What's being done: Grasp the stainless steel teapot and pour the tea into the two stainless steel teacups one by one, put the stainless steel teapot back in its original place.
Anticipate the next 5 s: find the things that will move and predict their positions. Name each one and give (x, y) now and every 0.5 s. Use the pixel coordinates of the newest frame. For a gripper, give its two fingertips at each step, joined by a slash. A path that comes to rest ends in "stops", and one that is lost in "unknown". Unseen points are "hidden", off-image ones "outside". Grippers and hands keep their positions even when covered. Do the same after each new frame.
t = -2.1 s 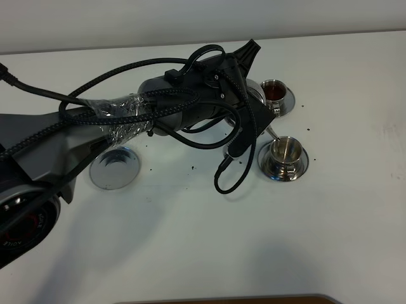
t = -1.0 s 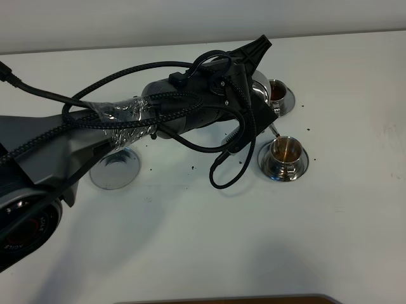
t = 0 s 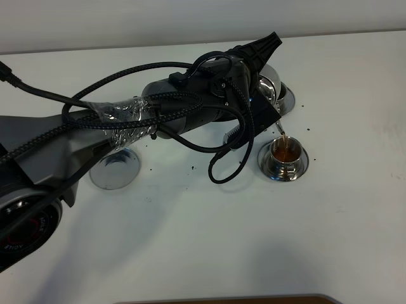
stainless steel teapot: (257, 93) (259, 91) (259, 89) (261, 89) (262, 88) (263, 87) (265, 88) (263, 93) (258, 101) (242, 117) (226, 140)
black robot gripper: (238, 77)/(233, 82) (241, 75)/(235, 79) (242, 73)/(237, 78) (244, 73)/(238, 77) (245, 72)/(239, 76) (246, 72)/(240, 75) (247, 72)/(241, 76) (242, 79)/(237, 84) (233, 90)/(229, 96) (210, 116)/(210, 122) (191, 146)/(195, 151)

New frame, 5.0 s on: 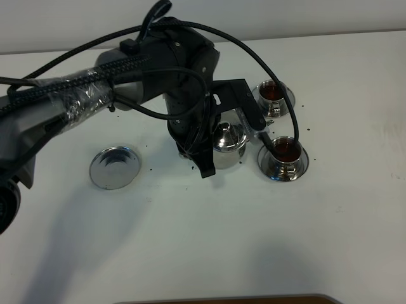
stainless steel teapot: (226, 139) (220, 144) (196, 115) (117, 129) (98, 139) (106, 145) (109, 149) stops
black robot gripper: (192, 145)/(195, 151) (187, 153)/(192, 159) (169, 132)/(174, 137) (100, 153)/(107, 156) (83, 166)/(90, 168) (91, 172)/(98, 175) (95, 177)/(102, 179) (95, 178)/(102, 180) (86, 178)/(107, 183) (59, 204)/(87, 211) (9, 271)/(37, 278)

